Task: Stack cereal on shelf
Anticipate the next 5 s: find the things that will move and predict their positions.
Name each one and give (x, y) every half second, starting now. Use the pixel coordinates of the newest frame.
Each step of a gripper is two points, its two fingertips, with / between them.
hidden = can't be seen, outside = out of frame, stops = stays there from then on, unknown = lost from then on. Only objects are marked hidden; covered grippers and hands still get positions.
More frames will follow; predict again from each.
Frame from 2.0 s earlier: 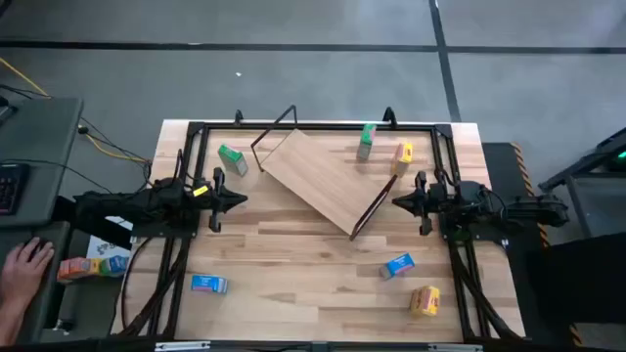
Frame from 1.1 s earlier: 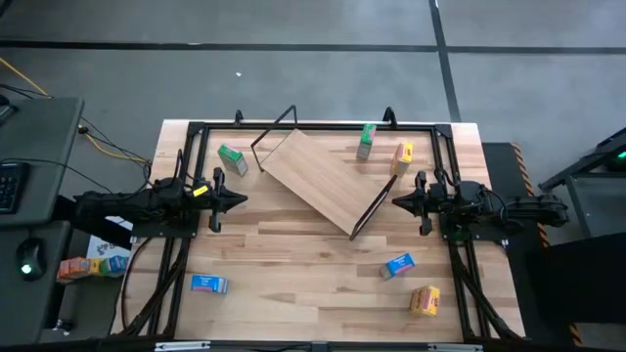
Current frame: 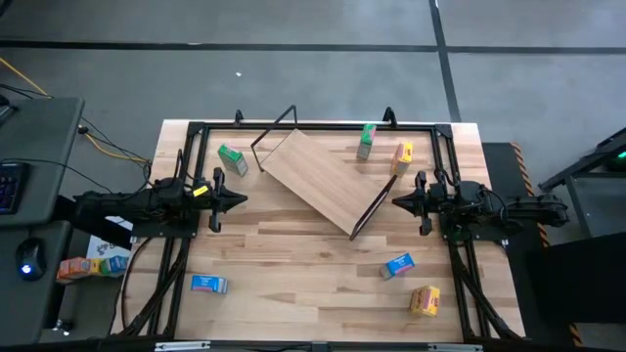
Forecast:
robot's right gripper: (392, 202)/(392, 202) (392, 202)/(392, 202) (392, 202)/(392, 202) (392, 202)/(392, 202) (392, 202)/(392, 202) (392, 202)/(392, 202) (392, 202)/(392, 202) (392, 202)/(392, 202) (392, 202)/(392, 202) (409, 178)/(409, 178) (427, 131)/(427, 131)

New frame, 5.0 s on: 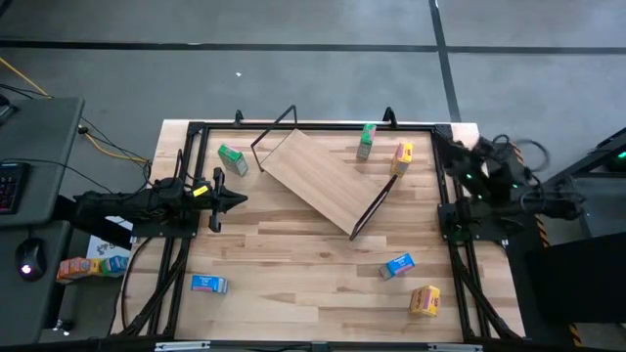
yellow cereal box: (402, 159) (402, 159) (402, 159) (402, 159) (402, 159) (402, 159) (403, 159) (395, 155) (372, 148) (361, 153) (362, 166)
robot's right gripper: (427, 131)/(427, 131) (401, 138)/(417, 139) (397, 145)/(416, 149) (395, 153)/(414, 155) (395, 154)/(414, 156) (397, 155)/(411, 157) (398, 156)/(408, 157) (399, 150)/(407, 151) (377, 139)/(382, 139) (367, 152)/(374, 148) (360, 175)/(366, 169)

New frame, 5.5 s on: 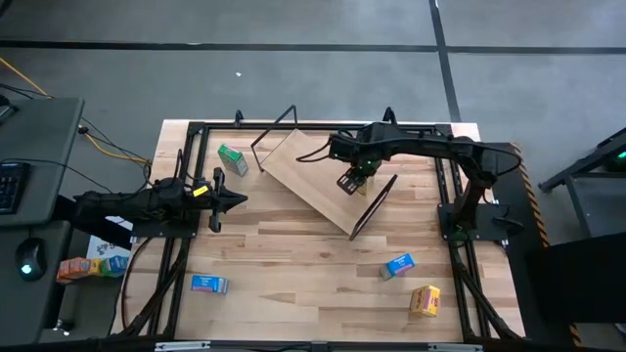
robot's right gripper: (357, 179)/(363, 172) (357, 179)/(364, 173) (360, 183)/(367, 175) (359, 184)/(367, 176) (354, 177)/(361, 168) (344, 156)/(350, 145) (377, 176)/(383, 165) (413, 201)/(419, 193) (406, 202)/(411, 195) (384, 212)/(391, 206) (403, 249)/(412, 239)

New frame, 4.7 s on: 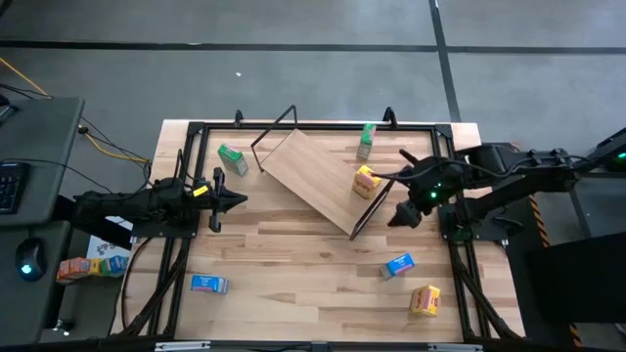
robot's right gripper: (388, 226)/(397, 217) (416, 265)/(426, 253) (440, 286)/(460, 279) (433, 300)/(456, 293) (428, 307)/(451, 302) (424, 301)/(447, 297) (421, 302)/(445, 299) (415, 306)/(438, 302) (417, 302)/(440, 299) (420, 303)/(436, 300) (426, 304)/(434, 301)

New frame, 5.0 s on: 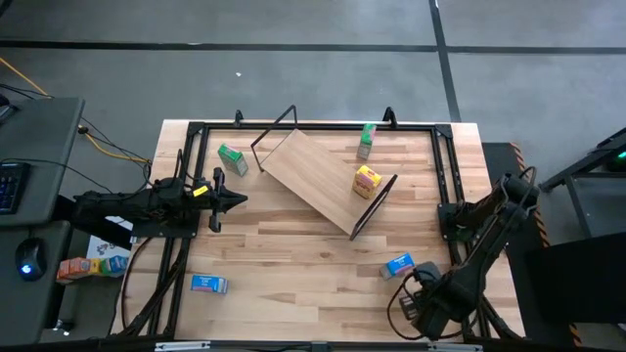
yellow cereal box: (422, 302) (397, 322) (377, 268) (357, 209) (356, 190) stops
robot's right gripper: (426, 303)/(434, 300) (408, 321)/(410, 316) (353, 221)/(354, 217) (359, 190)/(363, 185) (357, 188)/(361, 184) (358, 194)/(361, 190) (352, 198)/(356, 195) (354, 196)/(358, 192) (354, 198)/(358, 194) (354, 199)/(362, 191) (351, 191)/(360, 181)

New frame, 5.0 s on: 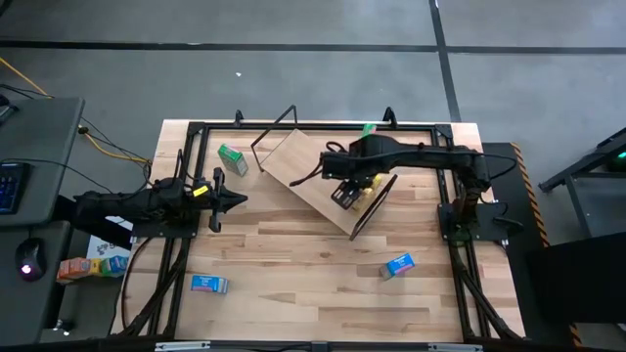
robot's left gripper: (248, 198)/(248, 198) (248, 198)/(248, 198) (248, 198)/(248, 198) (248, 198)/(248, 198) (244, 192)/(244, 192) (197, 155)/(197, 155) (229, 158)/(226, 162) (239, 180)/(230, 195) (218, 247)/(212, 265) (205, 282)/(200, 307) (205, 274)/(202, 298)
robot's right gripper: (351, 189)/(360, 180) (352, 188)/(360, 176) (386, 223)/(394, 212) (363, 222)/(368, 212) (360, 219)/(363, 206) (381, 203)/(383, 189) (381, 193)/(386, 181) (382, 188)/(387, 178) (382, 191)/(387, 180) (383, 199)/(388, 187) (384, 199)/(388, 187)

